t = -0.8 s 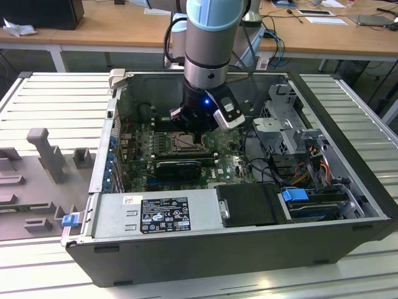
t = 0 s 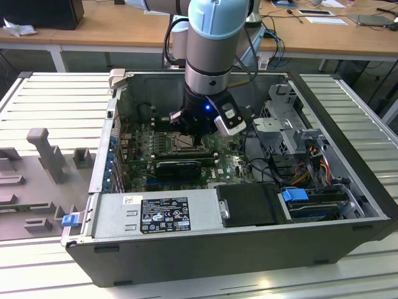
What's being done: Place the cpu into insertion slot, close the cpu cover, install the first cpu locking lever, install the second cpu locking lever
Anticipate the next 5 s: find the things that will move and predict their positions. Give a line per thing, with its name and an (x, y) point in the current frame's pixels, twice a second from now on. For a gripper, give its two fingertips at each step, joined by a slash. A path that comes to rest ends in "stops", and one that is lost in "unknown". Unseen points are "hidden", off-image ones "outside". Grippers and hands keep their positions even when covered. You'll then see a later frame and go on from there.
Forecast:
metal cpu locking lever: (185, 143) (185, 143) (185, 143) (184, 143) (181, 143) (179, 143) (178, 143) (177, 144) stops
gripper: (196, 144)/(196, 144) (196, 144)/(196, 144) (196, 144)/(196, 144) (193, 144)/(193, 144) (187, 145)/(187, 145) (184, 146)/(183, 146) (183, 146)/(182, 146) (181, 146)/(181, 146) (180, 146)/(179, 146) (177, 148)/(177, 148) (176, 150)/(176, 150)

